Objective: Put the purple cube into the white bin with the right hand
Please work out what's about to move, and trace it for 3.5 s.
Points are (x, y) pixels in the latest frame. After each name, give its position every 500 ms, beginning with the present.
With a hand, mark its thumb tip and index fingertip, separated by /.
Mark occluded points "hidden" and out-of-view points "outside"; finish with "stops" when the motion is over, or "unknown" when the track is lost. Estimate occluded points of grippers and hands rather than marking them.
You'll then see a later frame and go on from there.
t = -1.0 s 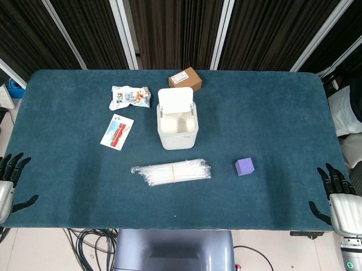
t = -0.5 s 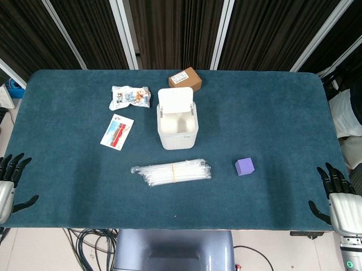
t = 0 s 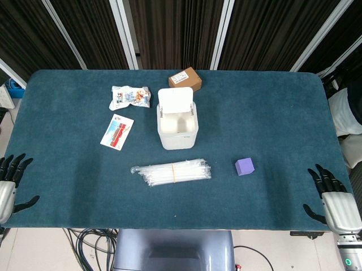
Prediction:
purple cube: (245, 167) (245, 167) (245, 167) (243, 170) (235, 143) (193, 115) (177, 124) (179, 129)
right hand: (304, 205)/(308, 169) (279, 186)/(270, 153) (255, 181)/(243, 156) (245, 177)/(239, 159) (236, 153)/(231, 133) (196, 124)/(188, 103) (193, 137)/(181, 106) (200, 143)/(187, 103)

